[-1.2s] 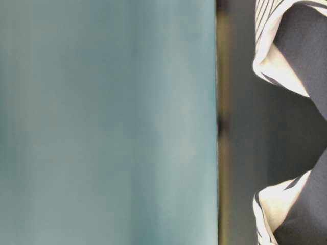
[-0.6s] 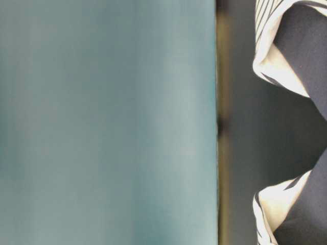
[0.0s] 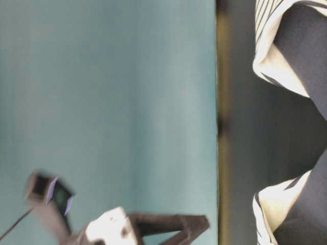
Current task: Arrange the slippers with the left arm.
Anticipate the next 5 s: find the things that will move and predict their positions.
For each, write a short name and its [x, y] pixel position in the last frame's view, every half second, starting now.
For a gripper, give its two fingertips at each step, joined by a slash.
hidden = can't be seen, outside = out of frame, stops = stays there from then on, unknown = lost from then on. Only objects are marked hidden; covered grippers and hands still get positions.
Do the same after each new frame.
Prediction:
navy slipper with striped band: [299, 212] [299, 212] [299, 212] [275, 207] [233, 197] [257, 189] [282, 181] [297, 174] [296, 166] [295, 161] [295, 161]
black robot gripper: [209, 223]/[197, 225] [242, 226]/[230, 226] [275, 229]/[264, 227] [262, 213]/[255, 210] [219, 183]/[216, 181] [239, 175]/[235, 174] [260, 168]/[255, 168] [276, 163]/[265, 165] [278, 149]/[254, 143] [258, 116]/[227, 102] [254, 54]/[216, 43]

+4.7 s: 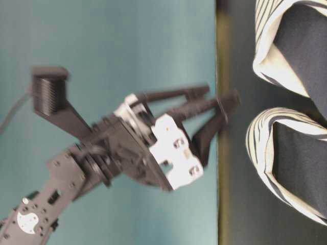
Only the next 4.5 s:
navy slipper with striped band: [295, 161] [295, 161] [295, 161] [295, 162] [295, 165] [295, 167] [296, 171] [296, 175] stops
navy slipper with striped band: [297, 49] [288, 46] [254, 37] [240, 42] [248, 63] [256, 83] [271, 81] [284, 81] [291, 80] [296, 79]
black robot gripper: [239, 97]/[209, 89] [253, 36]/[218, 26] [233, 29]/[219, 24] [229, 38]/[225, 37] [242, 66]/[238, 67] [255, 93]/[251, 95] [259, 86]/[255, 90] [263, 82]/[259, 86] [268, 78]/[255, 86] [269, 70]/[248, 81]

